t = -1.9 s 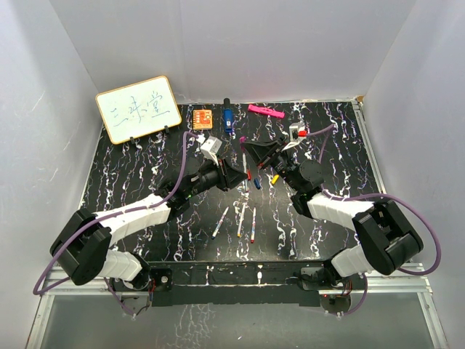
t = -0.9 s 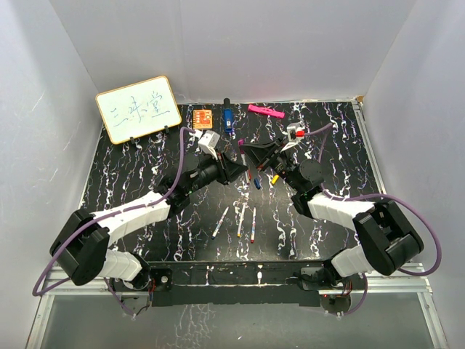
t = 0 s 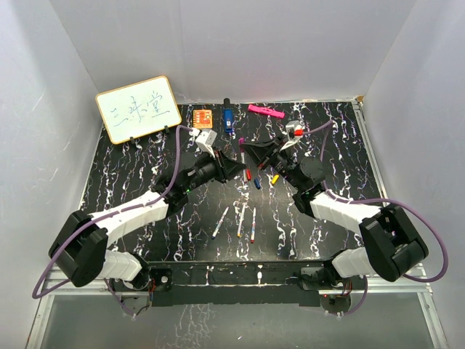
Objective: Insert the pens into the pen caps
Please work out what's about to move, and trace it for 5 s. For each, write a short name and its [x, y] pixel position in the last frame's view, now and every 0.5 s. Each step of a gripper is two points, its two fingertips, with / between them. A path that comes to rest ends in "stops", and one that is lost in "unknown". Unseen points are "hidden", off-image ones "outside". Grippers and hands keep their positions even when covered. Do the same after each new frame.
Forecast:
white pen with purple tip: [243, 163] [241, 161] [240, 162] [233, 157] [218, 162] [202, 154] [202, 164] [203, 166] [203, 168] [203, 168] hidden
purple pen cap: [242, 145] [238, 144] [236, 145] [229, 138] [217, 146] [201, 137] [203, 148] [205, 151] [206, 153] [206, 153] hidden
robot's left gripper: [243, 163]/[244, 163] [241, 160]/[241, 161] [240, 160]/[241, 161] [232, 154]/[233, 154] [218, 163]/[219, 163] [202, 151]/[203, 151] [203, 163]/[204, 163] [205, 167]/[205, 167] [203, 166]/[210, 165] [198, 150]/[206, 149] [209, 184]/[218, 186]
robot's right gripper: [242, 144]/[242, 144] [238, 144]/[238, 144] [236, 145]/[236, 145] [232, 143]/[236, 140] [244, 131]/[264, 125] [254, 128]/[276, 128] [254, 135]/[276, 135] [253, 136]/[275, 137] [254, 137]/[276, 138] [254, 136]/[276, 137] [269, 136]/[273, 136]

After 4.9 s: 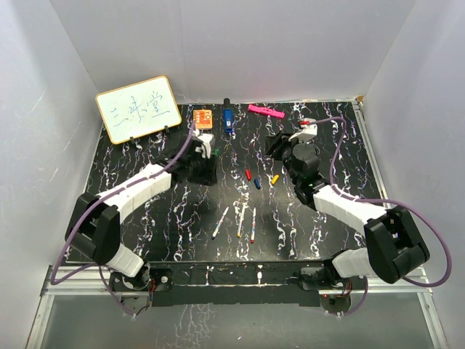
white pen with blue tip: [220, 222] [220, 222] [220, 222] [220, 222] [220, 222] [217, 221] [217, 221] [218, 217] [219, 197] [214, 192] [215, 190]
robot's left gripper: [207, 179]/[215, 180] [210, 200]/[219, 204] [215, 215]/[223, 219] [216, 219]/[224, 224] [217, 220]/[224, 224] [219, 222]/[219, 222] [219, 222]/[219, 222] [221, 216]/[222, 216] [220, 197]/[220, 197] [216, 191]/[216, 191] [216, 189]/[217, 189]
robot's right gripper: [267, 136]/[274, 137] [271, 137]/[271, 137] [271, 138]/[271, 138] [271, 138]/[271, 138] [270, 138]/[270, 138] [270, 138]/[270, 138] [269, 144]/[269, 144] [269, 162]/[270, 162] [254, 173]/[257, 173] [253, 178]/[260, 177] [252, 180]/[257, 179]

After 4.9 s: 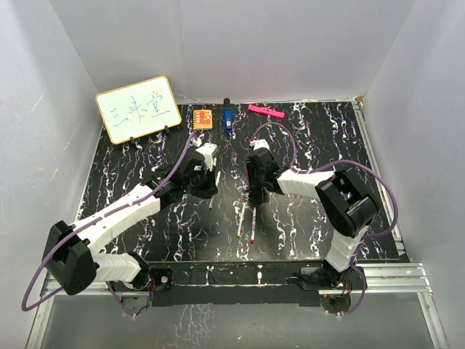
white pen with blue tip: [215, 190] [214, 189] [214, 188] [214, 188] [214, 188] [214, 188] [214, 187] [219, 185] [228, 183] [237, 181] [241, 178]
robot's left gripper: [216, 190]/[217, 190] [215, 189]/[216, 189] [215, 187]/[215, 187] [215, 187]/[215, 187] [214, 187]/[215, 188] [214, 188]/[215, 188] [214, 187]/[215, 188] [218, 188]/[219, 188] [230, 184]/[230, 184] [239, 184]/[239, 184] [244, 176]/[245, 176]
robot's right gripper: [252, 180]/[257, 179] [253, 180]/[256, 180] [252, 179]/[254, 179] [254, 179]/[256, 179] [252, 180]/[257, 179] [253, 182]/[256, 181] [255, 181]/[255, 181] [257, 164]/[258, 164] [254, 145]/[254, 145] [248, 139]/[248, 138] [244, 142]/[244, 142]

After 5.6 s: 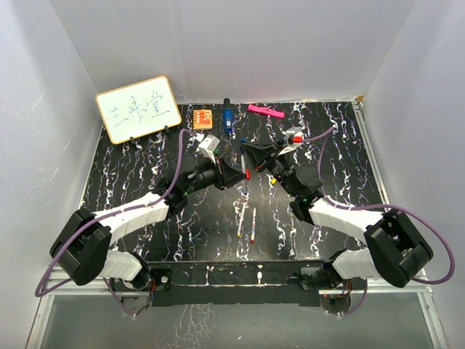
white pen with blue tip: [244, 174] [244, 174] [243, 174] [243, 174] [241, 172] [236, 170] [236, 170] [229, 168] [215, 166] [201, 164] [191, 166]
blue pen cap: [243, 145] [242, 146] [241, 152] [240, 154] [238, 153] [235, 151] [231, 152] [224, 150] [211, 150] hidden hidden
robot's left gripper: [245, 175]/[246, 175] [246, 175]/[246, 175] [244, 174]/[245, 174] [244, 171]/[244, 171] [241, 169]/[241, 169] [235, 166]/[235, 166] [235, 167]/[235, 167] [233, 166]/[233, 167] [214, 165]/[214, 165] [200, 155]/[200, 155] [191, 165]/[192, 165]
robot's right gripper: [244, 142]/[244, 142] [244, 144]/[244, 144] [240, 149]/[241, 149] [240, 154]/[240, 154] [238, 152]/[238, 152] [234, 151]/[235, 151] [230, 154]/[230, 154] [232, 153]/[233, 152] [237, 154]/[243, 151] [251, 150]/[257, 148] [254, 150]/[260, 149]

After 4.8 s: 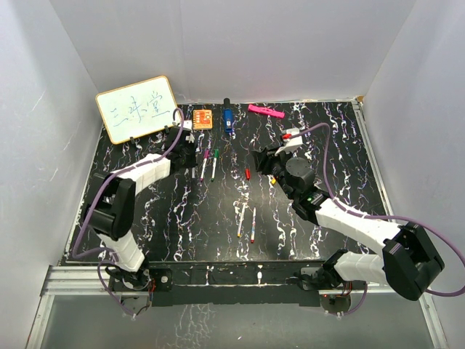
white pen with yellow tip: [241, 220] [241, 220] [241, 220] [241, 220] [241, 220] [241, 220] [241, 220] [241, 220] [239, 219] [233, 216] [225, 211]
robot's left gripper: [194, 161]/[194, 161] [193, 163]/[193, 163] [193, 164]/[194, 164] [191, 164]/[194, 163] [190, 153]/[192, 152] [218, 183]/[222, 184] [231, 209]/[236, 212] [236, 216]/[244, 221] [235, 216]/[241, 220] [231, 210]/[235, 213] [221, 203]/[226, 205]
robot's right gripper: [254, 150]/[260, 149] [254, 151]/[261, 150] [254, 153]/[261, 152] [254, 153]/[261, 152] [255, 152]/[262, 151] [265, 149]/[275, 150] [276, 150]/[288, 154] [278, 149]/[290, 153] stops

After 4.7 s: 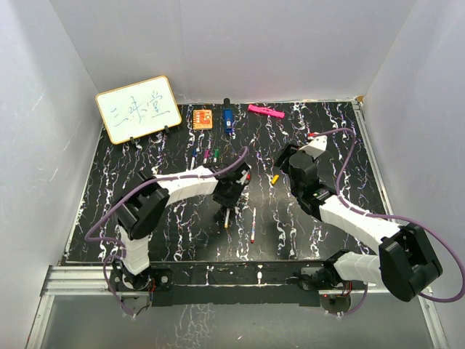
white pen with yellow tip: [228, 212] [223, 210] [219, 211] [217, 212] [217, 212] [217, 212] [218, 212] [218, 211] [217, 210] [220, 192] [216, 184]
robot's left gripper: [225, 205]/[230, 207] [222, 205]/[226, 207] [215, 218]/[219, 220] [215, 218]/[219, 219] [214, 217]/[219, 219] [215, 213]/[219, 215] [217, 211]/[219, 212] [218, 212]/[219, 212] [219, 209]/[219, 209] [222, 189]/[222, 189] [216, 183]/[216, 183]
robot's right gripper: [281, 150]/[294, 154] [282, 150]/[294, 154] [282, 150]/[294, 154] [282, 150]/[294, 154] [280, 150]/[291, 154] [277, 151]/[289, 155] [278, 153]/[289, 156] [280, 152]/[291, 156] [281, 161]/[292, 164] [279, 168]/[287, 170] [278, 176]/[284, 178]

